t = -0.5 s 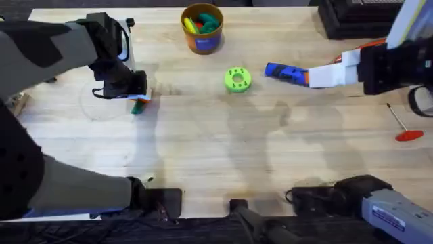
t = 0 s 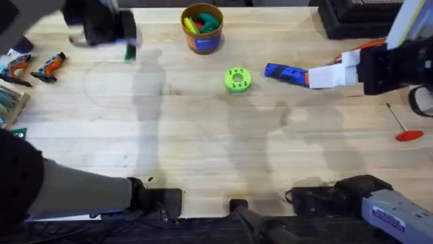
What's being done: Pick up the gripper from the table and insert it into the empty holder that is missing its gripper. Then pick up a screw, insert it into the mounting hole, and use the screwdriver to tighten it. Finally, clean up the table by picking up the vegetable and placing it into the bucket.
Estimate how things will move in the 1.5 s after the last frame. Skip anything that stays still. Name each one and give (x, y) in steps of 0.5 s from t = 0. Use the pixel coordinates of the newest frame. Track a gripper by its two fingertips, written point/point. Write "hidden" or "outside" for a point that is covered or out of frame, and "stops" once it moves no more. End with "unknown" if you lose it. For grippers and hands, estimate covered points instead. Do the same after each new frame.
green toy vegetable: (131, 49) (170, 5) (196, 23) (203, 26)
left gripper: (127, 45)/(137, 47) outside (191, 20)/(203, 22) (194, 23)/(212, 25)

